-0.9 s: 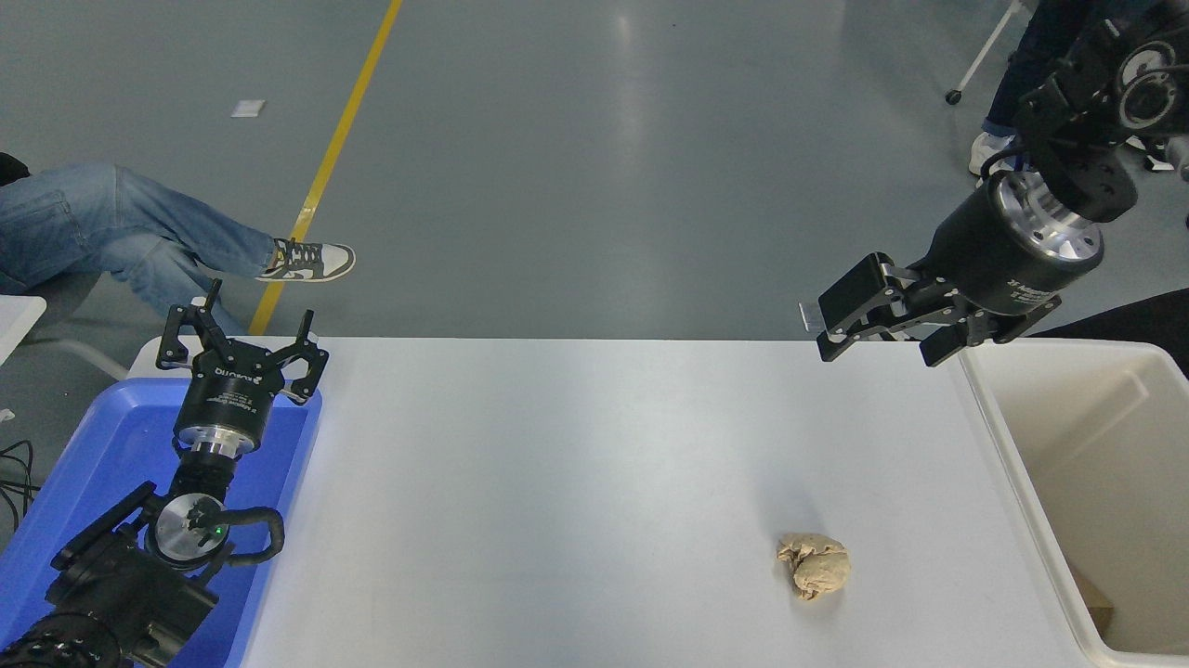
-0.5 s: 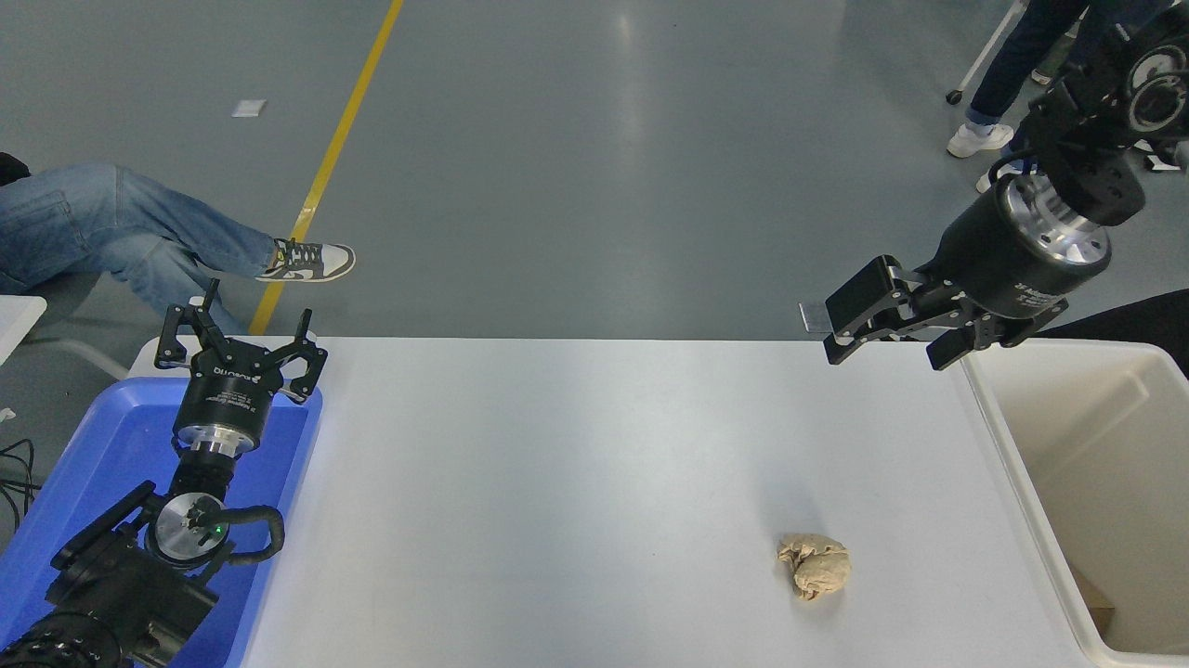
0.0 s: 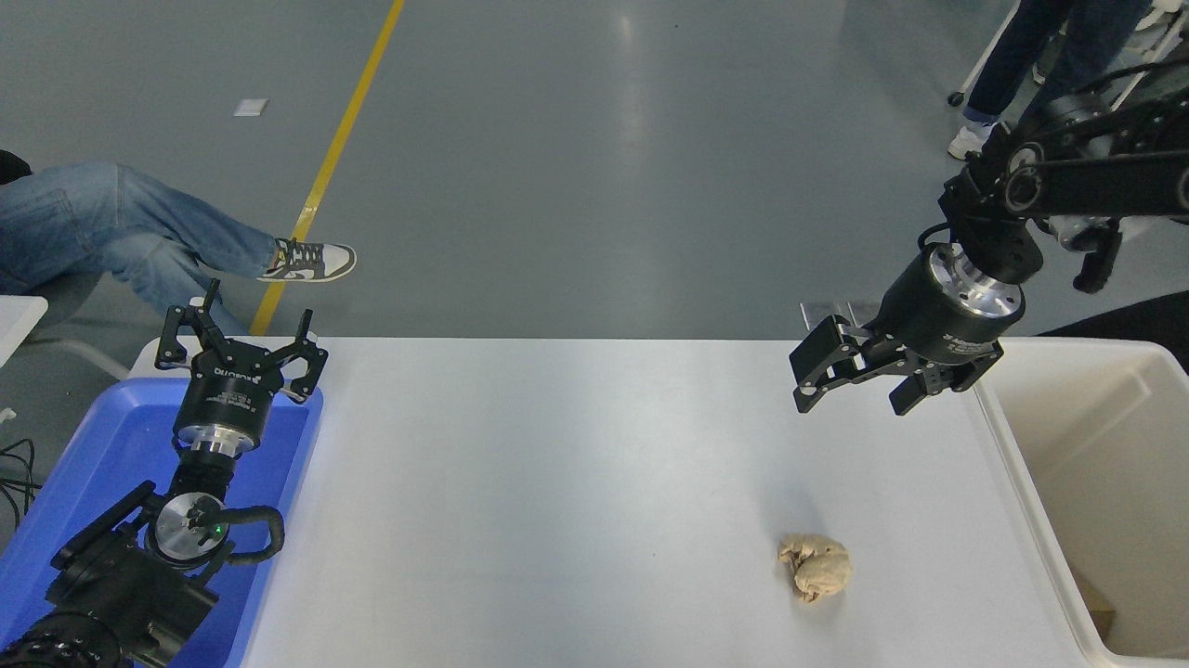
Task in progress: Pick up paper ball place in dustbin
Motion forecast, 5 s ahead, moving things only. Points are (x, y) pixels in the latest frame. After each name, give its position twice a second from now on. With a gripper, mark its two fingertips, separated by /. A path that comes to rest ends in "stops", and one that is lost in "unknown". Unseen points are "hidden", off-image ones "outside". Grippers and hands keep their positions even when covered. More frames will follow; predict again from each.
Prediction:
crumpled brown paper ball: (816, 566) (816, 566) (816, 566) (825, 567) (842, 501) (920, 378) (1000, 304) (1098, 299) hidden (1124, 488) hidden
robot's right gripper: (812, 392)/(901, 395) (789, 497)/(867, 501) (805, 556)/(877, 559) (827, 559)/(827, 559) (843, 500)/(843, 500) (941, 349)/(941, 349) (978, 293)/(978, 293) (1130, 297)/(1130, 297) outside (1133, 478)/(1150, 481) (1076, 483)/(1165, 507)

